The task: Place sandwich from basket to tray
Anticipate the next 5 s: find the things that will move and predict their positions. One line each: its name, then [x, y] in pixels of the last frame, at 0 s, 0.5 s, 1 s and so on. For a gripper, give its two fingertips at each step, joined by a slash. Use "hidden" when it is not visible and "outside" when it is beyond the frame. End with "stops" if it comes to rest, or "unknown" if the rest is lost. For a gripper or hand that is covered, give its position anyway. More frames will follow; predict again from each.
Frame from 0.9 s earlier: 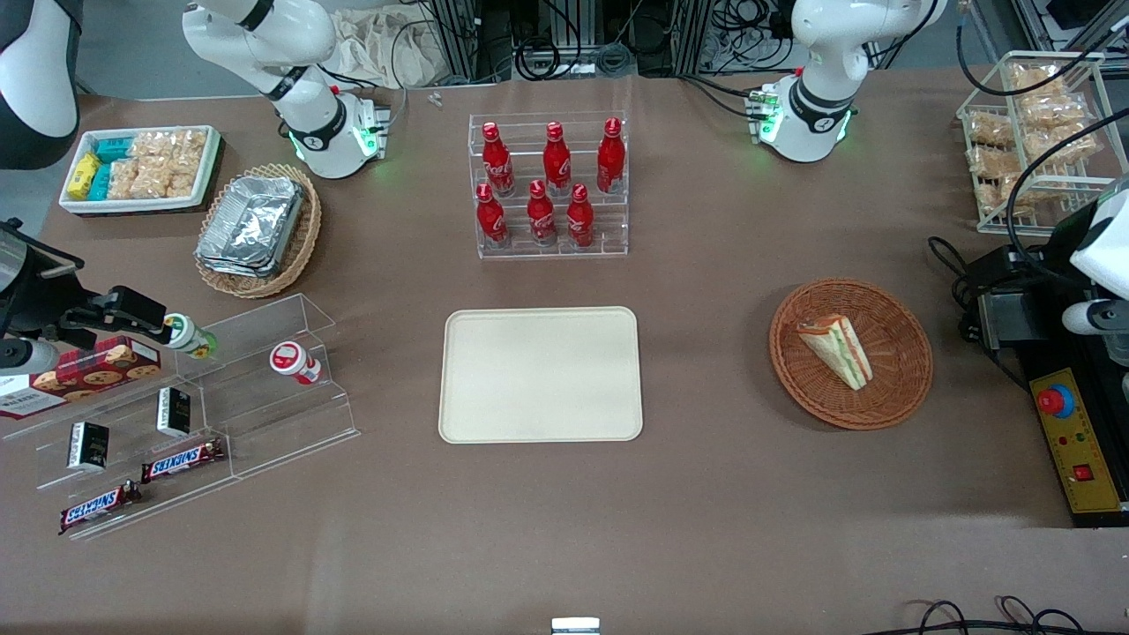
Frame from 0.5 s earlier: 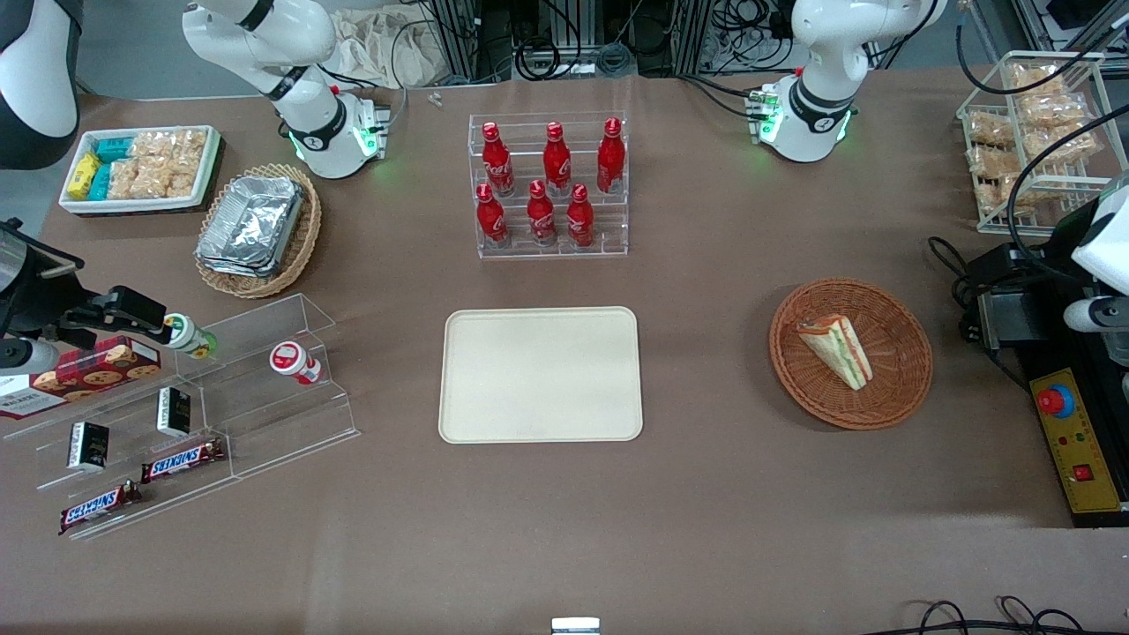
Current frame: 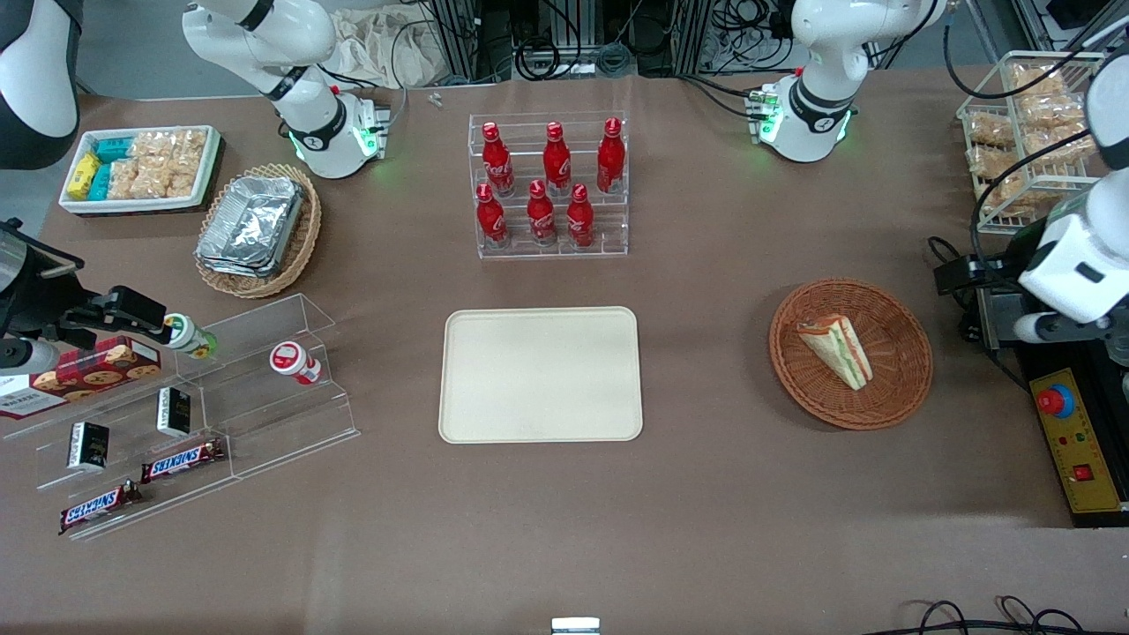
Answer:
triangular wrapped sandwich: [838, 349] [838, 349] [838, 349] [838, 349] [838, 349] [836, 351] [818, 344] [796, 337] [774, 329] [701, 350] [639, 369]
gripper: [939, 290]/[1010, 284] [880, 311]/[938, 302] [846, 329]/[892, 310] [824, 346]/[862, 322] [816, 354]/[851, 331] [826, 348]/[840, 339] [864, 326]/[869, 323] [882, 304]/[889, 300] [779, 300]/[786, 299] [687, 330]/[693, 330] [628, 348]/[634, 348]

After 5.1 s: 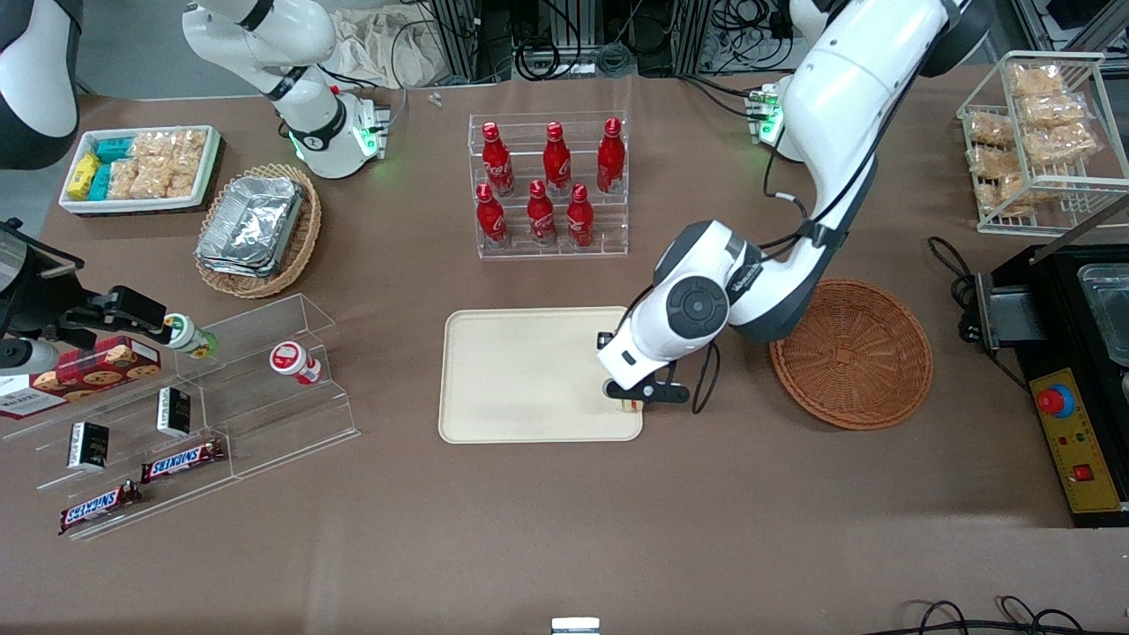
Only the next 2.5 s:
gripper: [623, 353]/[629, 353] [614, 357]/[620, 358] [600, 355]/[635, 358] [663, 335]/[718, 343] [815, 329]/[877, 346] [910, 329]/[981, 340]

